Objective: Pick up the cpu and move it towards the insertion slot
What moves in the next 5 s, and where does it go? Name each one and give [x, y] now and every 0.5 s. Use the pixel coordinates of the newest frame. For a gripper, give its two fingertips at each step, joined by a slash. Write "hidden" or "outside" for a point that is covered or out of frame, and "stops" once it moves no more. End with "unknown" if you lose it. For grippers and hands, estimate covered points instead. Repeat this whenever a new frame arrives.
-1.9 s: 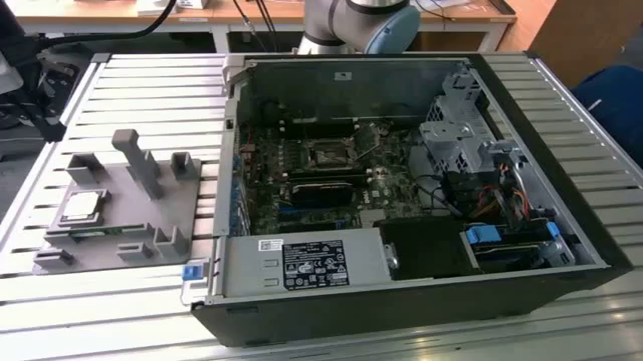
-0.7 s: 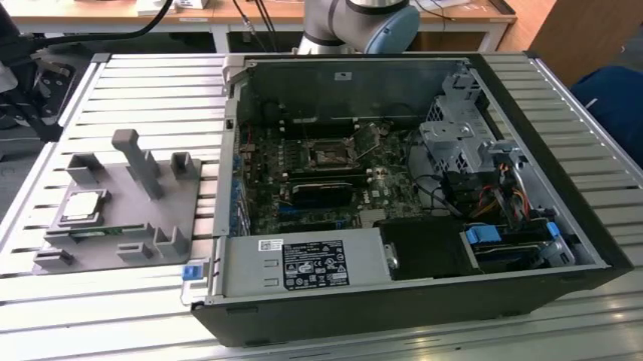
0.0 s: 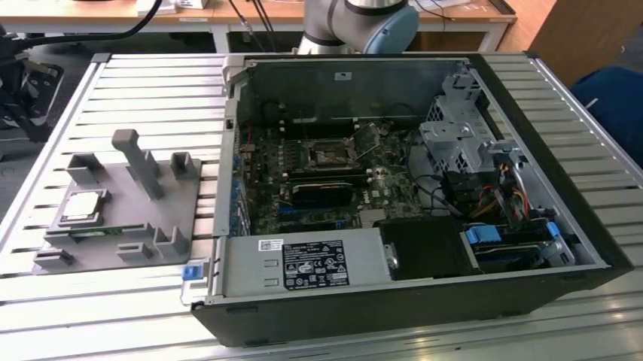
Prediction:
black two-finger gripper: [0, 136]/[41, 139] [0, 136]/[36, 139] [0, 136]/[32, 138] [0, 136]/[31, 138] [0, 137]/[36, 137] [0, 139]/[46, 137] [2, 142]/[55, 140] [5, 147]/[62, 143] [8, 152]/[65, 148] [12, 156]/[67, 152] [15, 160]/[70, 156]

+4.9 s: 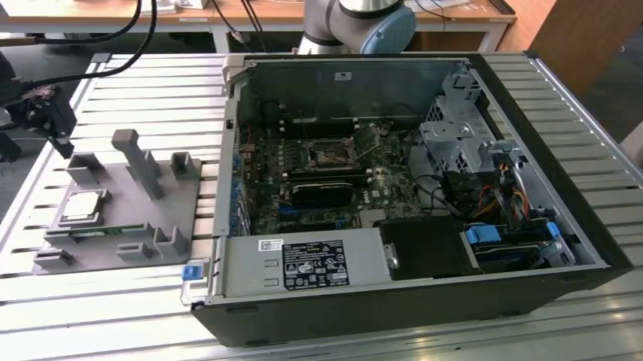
black two-finger gripper: [14, 159]/[69, 155] [17, 163]/[71, 159] [19, 165]/[73, 162] [22, 168]/[75, 165] [25, 172]/[77, 169] [27, 175]/[78, 172] [29, 178]/[80, 175] [31, 180]/[81, 178] [33, 183]/[83, 180] [35, 185]/[85, 182] [37, 188]/[86, 185]

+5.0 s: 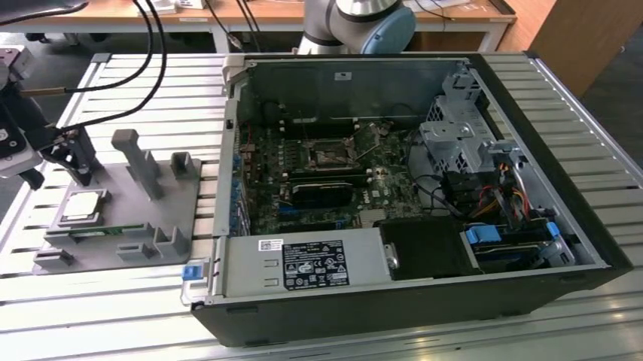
black two-finger gripper: [37, 188]/[86, 185] [40, 190]/[88, 187] [43, 194]/[91, 191] [45, 198]/[93, 195] [49, 201]/[96, 198] [52, 204]/[99, 201] [54, 206]/[100, 203] [55, 208]/[101, 205] [57, 210]/[101, 207] stops

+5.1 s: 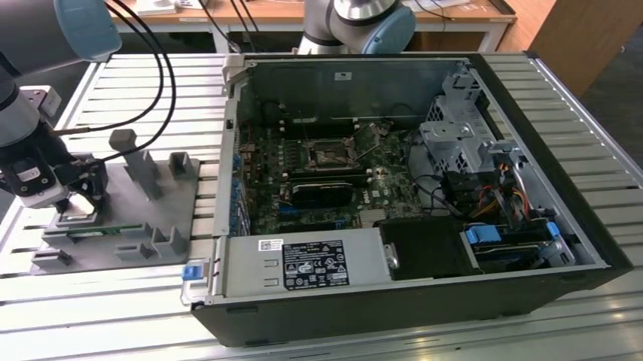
square silver CPU: [79, 205] [78, 203] [77, 202] [76, 201] [74, 199] [72, 197] [71, 195] [69, 194] [67, 192] stops
black two-finger gripper: [61, 211]/[97, 208] [60, 209]/[96, 206] [59, 208]/[95, 205] [58, 207]/[94, 204] [56, 204]/[94, 202] [54, 202]/[91, 200] [53, 200]/[90, 198] [51, 199]/[89, 197] [49, 197]/[87, 195] stops

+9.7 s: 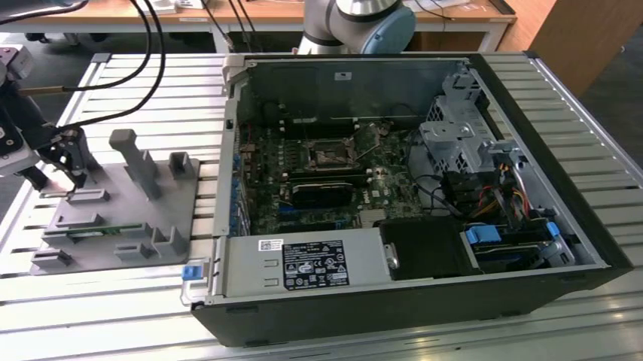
square silver CPU: [58, 183] [58, 181] [57, 180] [56, 180] [56, 179] [55, 178] [53, 176] [50, 173] [47, 170] [45, 168] [42, 165]
black two-finger gripper: [40, 189]/[79, 186] [39, 187]/[79, 184] [38, 186]/[78, 183] [37, 186]/[78, 183] [37, 185]/[77, 182] [36, 184]/[77, 181] [33, 182]/[75, 179] [31, 179]/[72, 176] [28, 176]/[70, 173] [25, 173]/[68, 171] [22, 170]/[66, 168]

